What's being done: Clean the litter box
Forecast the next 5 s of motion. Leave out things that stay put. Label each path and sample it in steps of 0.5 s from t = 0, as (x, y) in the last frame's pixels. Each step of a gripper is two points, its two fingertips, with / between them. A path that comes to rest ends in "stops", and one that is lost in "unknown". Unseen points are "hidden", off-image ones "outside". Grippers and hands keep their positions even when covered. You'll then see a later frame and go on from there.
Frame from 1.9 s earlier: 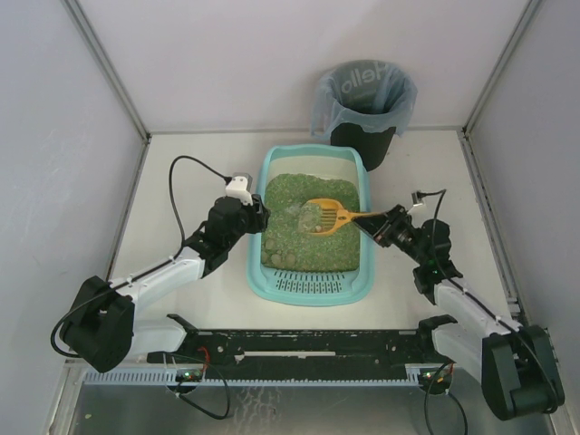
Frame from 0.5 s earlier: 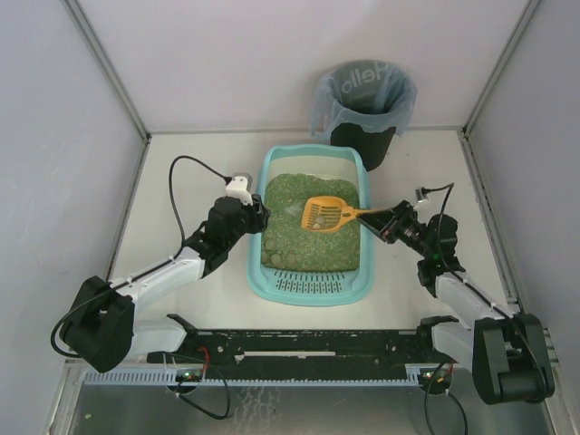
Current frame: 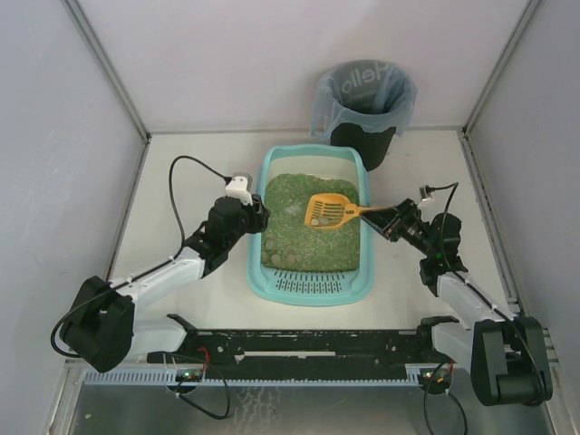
orange slotted litter scoop: (336, 211) (333, 192) (378, 115) (391, 73) hidden (365, 75) (326, 157) (309, 223) (284, 251) (291, 255) (297, 227)
grey-green litter clump: (314, 222) (310, 205) (359, 123) hidden hidden hidden hidden hidden hidden hidden hidden
grey-green litter clump: (324, 220) (318, 202) (363, 123) hidden hidden hidden hidden hidden hidden hidden hidden
robot's right gripper: (360, 213)/(361, 214) (361, 192)/(362, 194) (404, 116)/(404, 118) (405, 74)/(408, 75) (384, 77)/(388, 76) (375, 83)/(379, 82) (340, 155)/(343, 154) (319, 212)/(321, 210) (291, 238)/(292, 236) (299, 247)/(300, 245) (303, 211)/(305, 208)

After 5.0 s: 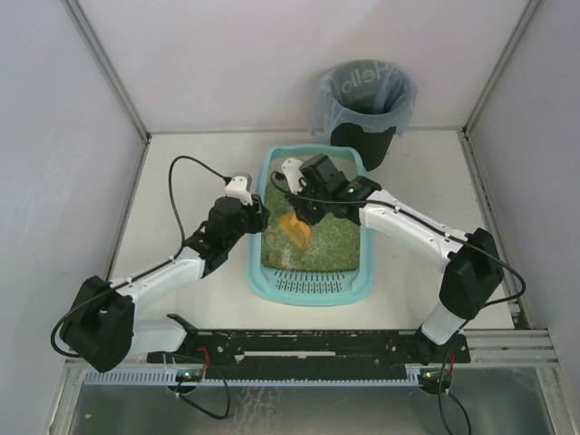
orange slotted litter scoop: (296, 227) (304, 205) (299, 244) (306, 256) (320, 235) (328, 191) (325, 196) (333, 177) hidden hidden (326, 181)
robot's right gripper: (302, 215)/(304, 212) (315, 187)/(318, 185) (303, 239)/(304, 237) (316, 247)/(317, 244) (325, 229)/(327, 227) (329, 183)/(331, 180) (328, 194)/(331, 192) (334, 169)/(337, 169) (323, 172)/(326, 170) (314, 166)/(316, 163) (308, 170)/(310, 168)

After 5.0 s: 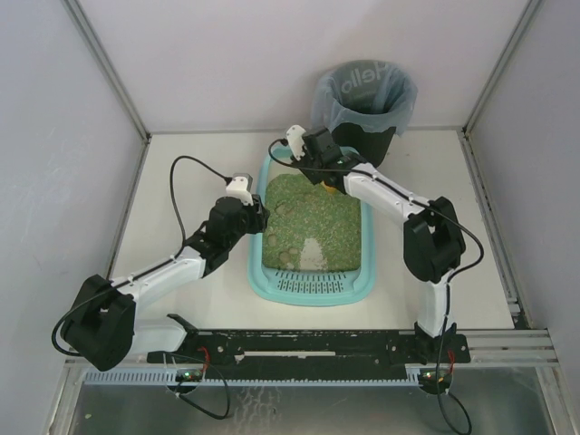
orange slotted litter scoop: (326, 181) (327, 169) (322, 170) (312, 174) (300, 178) (303, 182) (302, 189) (313, 193) (325, 194) (334, 194) (331, 194)
grey-green litter clump: (281, 209) (281, 209) (281, 209) (281, 209) (281, 209) (281, 209) (282, 208) (291, 200) (302, 194) (313, 190) (316, 189)
robot's right gripper: (308, 171)/(310, 169) (324, 158)/(326, 155) (321, 160)/(323, 158) (303, 157)/(305, 155) (297, 161)/(299, 160) (305, 166)/(308, 166) (308, 178)/(310, 179) (325, 182)/(327, 183) (352, 192)/(352, 194) (362, 191)/(362, 192) (356, 191)/(356, 193)

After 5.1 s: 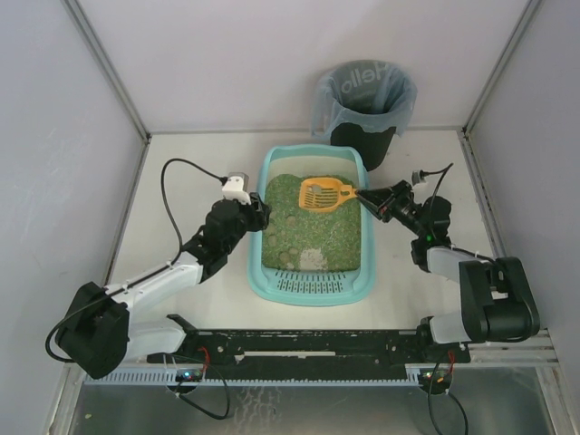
orange slotted litter scoop: (331, 194) (343, 167) (384, 97) (403, 72) (394, 70) (386, 69) (365, 124) (337, 185) (313, 205) (296, 211) (302, 213)
grey-green litter clump: (316, 188) (331, 160) (359, 104) hidden hidden hidden hidden hidden hidden hidden hidden
robot's right gripper: (356, 191)/(357, 193) (365, 174)/(366, 175) (421, 89)/(423, 90) (412, 66)/(416, 67) (397, 68)/(401, 68) (403, 68)/(407, 68) (361, 136)/(364, 135) (339, 180)/(342, 179) (318, 189)/(321, 189) (302, 202)/(304, 203) (313, 207)/(314, 208)

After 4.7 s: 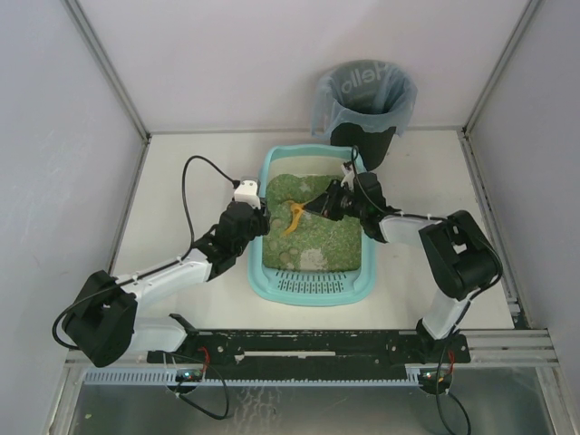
orange slotted litter scoop: (295, 215) (308, 211) (323, 207) (330, 206) (333, 205) (333, 204) (326, 210) (317, 216) (298, 223) (294, 227) (310, 218)
robot's right gripper: (305, 206)/(307, 207) (322, 201)/(323, 202) (344, 200)/(345, 201) (360, 203)/(360, 204) (362, 200)/(362, 202) (359, 201)/(359, 203) (351, 201)/(353, 202) (330, 212)/(333, 213) (300, 216)/(302, 217) (306, 219)/(307, 220) (328, 211)/(330, 213)

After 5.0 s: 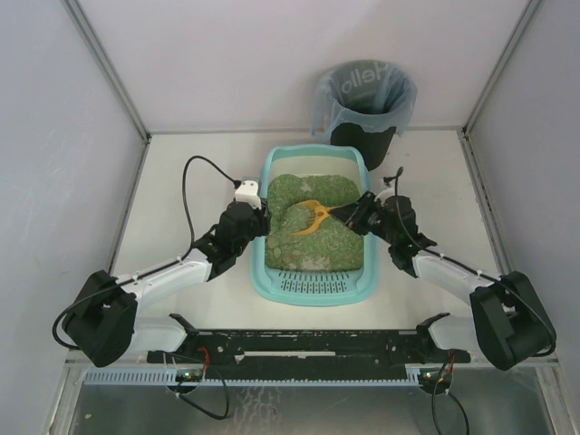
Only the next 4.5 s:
orange slotted litter scoop: (312, 217) (333, 203) (331, 205) (325, 210) (309, 221) (290, 225) (293, 226) (310, 216) (326, 208) (327, 208)
robot's right gripper: (332, 210)/(333, 212) (360, 201)/(360, 202) (361, 202)/(361, 203) (348, 204)/(349, 205) (322, 215)/(324, 215) (295, 218)/(297, 219) (306, 216)/(308, 217) (326, 212)/(328, 213) (351, 207)/(352, 207) (359, 208)/(359, 209)

